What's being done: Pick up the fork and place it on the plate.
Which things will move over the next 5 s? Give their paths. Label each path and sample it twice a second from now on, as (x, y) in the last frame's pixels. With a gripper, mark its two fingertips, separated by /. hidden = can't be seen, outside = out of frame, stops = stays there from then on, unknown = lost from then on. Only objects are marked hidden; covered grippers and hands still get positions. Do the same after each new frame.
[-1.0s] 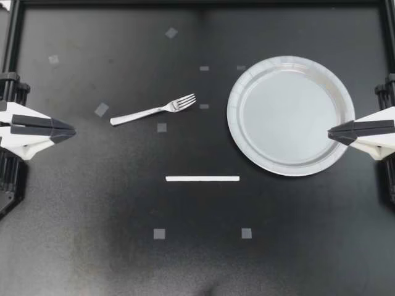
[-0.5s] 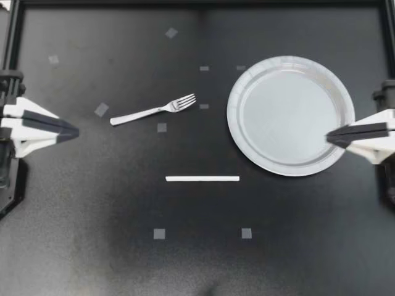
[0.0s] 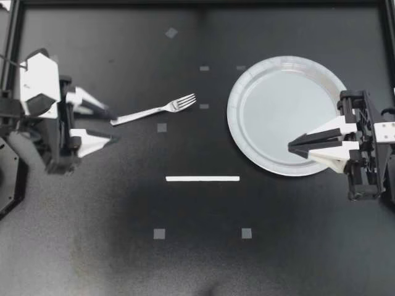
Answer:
silver plastic fork: (155, 110) (155, 110) (155, 110) (155, 110) (154, 111) (162, 99) (175, 77) (184, 62) (195, 85) (196, 89) (198, 92)
robot's left gripper: (112, 118)/(115, 142) (127, 92)/(133, 116) (156, 98)/(159, 121) (161, 101)/(163, 124) (160, 106)/(161, 117) (158, 110)/(159, 118) (181, 63)/(182, 65) (173, 70)/(174, 73) (188, 87)/(189, 91) (191, 98)/(191, 101) (192, 99)/(192, 102)
robot's right gripper: (294, 152)/(294, 140) (280, 158)/(279, 147) (275, 158)/(275, 148) (276, 159)/(276, 149) (277, 165)/(277, 155) (281, 165)/(281, 155) (270, 163)/(269, 152) (227, 145)/(230, 105) (201, 144)/(204, 106) (199, 141)/(202, 103) (197, 130)/(199, 109)

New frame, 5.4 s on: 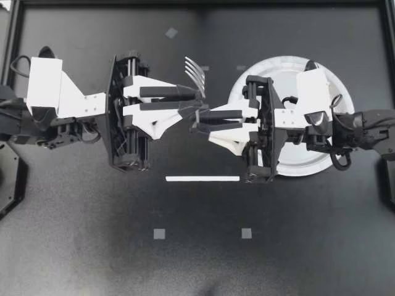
silver plastic fork: (199, 95) (214, 106) (229, 117) (287, 150) (318, 167) (325, 171) (326, 170) (325, 175) (330, 187) stops
robot's left gripper: (192, 99)/(192, 103) (195, 74)/(196, 137) (151, 87)/(151, 146) (141, 93)/(141, 150) (140, 95)/(140, 152) (138, 98)/(137, 154) (138, 97)/(137, 154) (132, 98)/(131, 154) (124, 98)/(123, 154) (121, 93)/(120, 150) (115, 91)/(113, 138)
robot's right gripper: (197, 124)/(198, 120) (197, 126)/(198, 122) (245, 129)/(246, 125) (322, 187)/(324, 186) (349, 204)/(351, 202) (355, 210)/(358, 208) (353, 210)/(356, 209) (343, 214)/(355, 209) (330, 217)/(353, 206) (320, 165)/(320, 144) (300, 173)/(296, 148)

